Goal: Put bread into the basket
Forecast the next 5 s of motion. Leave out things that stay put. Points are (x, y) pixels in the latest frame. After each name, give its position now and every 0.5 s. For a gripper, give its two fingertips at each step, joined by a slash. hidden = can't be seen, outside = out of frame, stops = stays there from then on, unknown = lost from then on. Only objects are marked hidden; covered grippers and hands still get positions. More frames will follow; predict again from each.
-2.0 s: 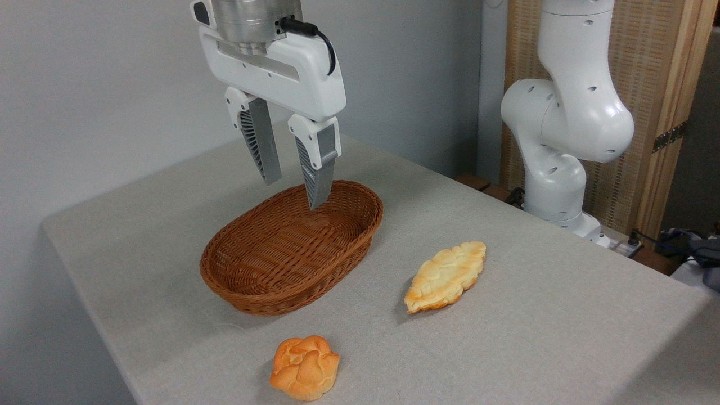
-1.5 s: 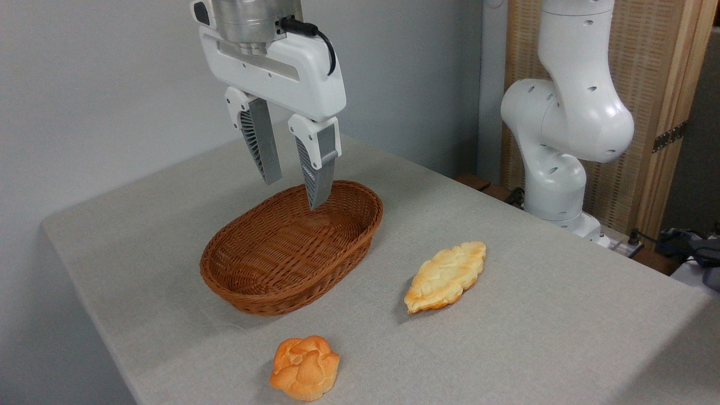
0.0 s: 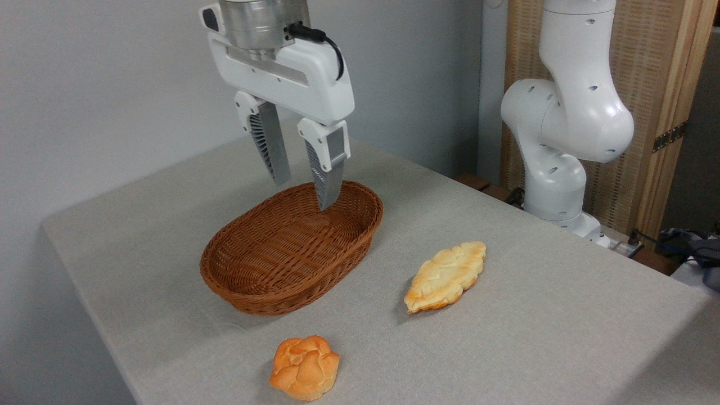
white gripper with grey fingers: (283, 182)/(328, 207) (348, 183)/(391, 205) (388, 211)/(434, 235) (394, 219)/(436, 242) (407, 236)/(449, 259) (422, 249)/(462, 270) (434, 254)/(470, 276) (439, 259)/(473, 280) (439, 262)/(472, 283) (439, 262)/(469, 283) (434, 256)/(455, 272)

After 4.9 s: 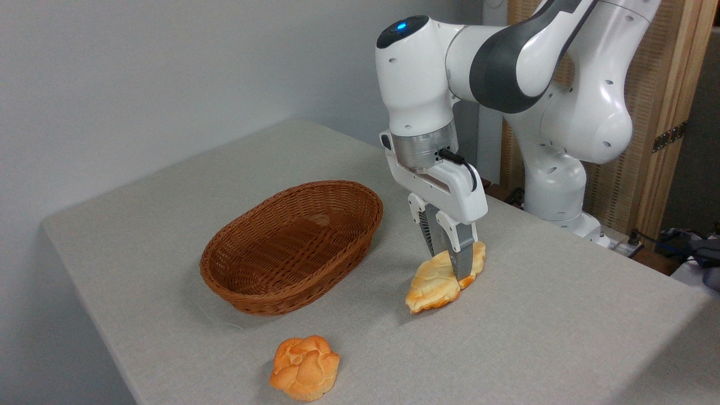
long pale yellow bread: (446, 277) (397, 245) (331, 210) (271, 197) (278, 201) (313, 223) stops
white gripper with grey fingers: (442, 263)/(464, 279) (396, 228)/(418, 243) (332, 192)/(355, 207) (274, 177)/(297, 197) (265, 168)/(295, 201) (266, 166)/(299, 200) (273, 162)/(308, 195) (271, 166)/(310, 196) (261, 179)/(302, 205) (257, 182)/(297, 207) (254, 180)/(292, 205)

